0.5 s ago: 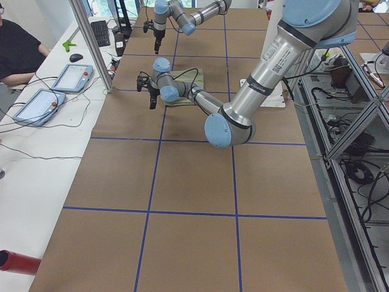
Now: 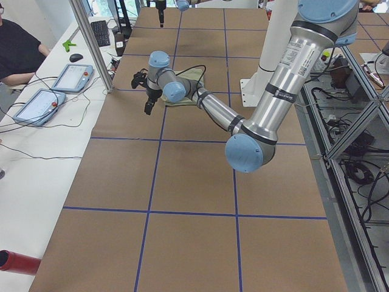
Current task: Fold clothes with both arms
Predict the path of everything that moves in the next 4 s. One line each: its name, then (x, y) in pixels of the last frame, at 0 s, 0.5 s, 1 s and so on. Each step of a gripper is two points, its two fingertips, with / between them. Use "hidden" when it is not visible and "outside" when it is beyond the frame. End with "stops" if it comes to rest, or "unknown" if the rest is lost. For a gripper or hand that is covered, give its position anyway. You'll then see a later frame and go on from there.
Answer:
robot's left gripper: (148, 114)/(155, 102) (148, 146)/(160, 133) (165, 186)/(174, 168) (180, 202)/(186, 181) stops
robot's right gripper: (162, 29)/(161, 22) (178, 10)/(176, 5) (192, 7)/(190, 3) (192, 7)/(191, 3) (192, 7)/(191, 2) (194, 6)/(194, 1) stops

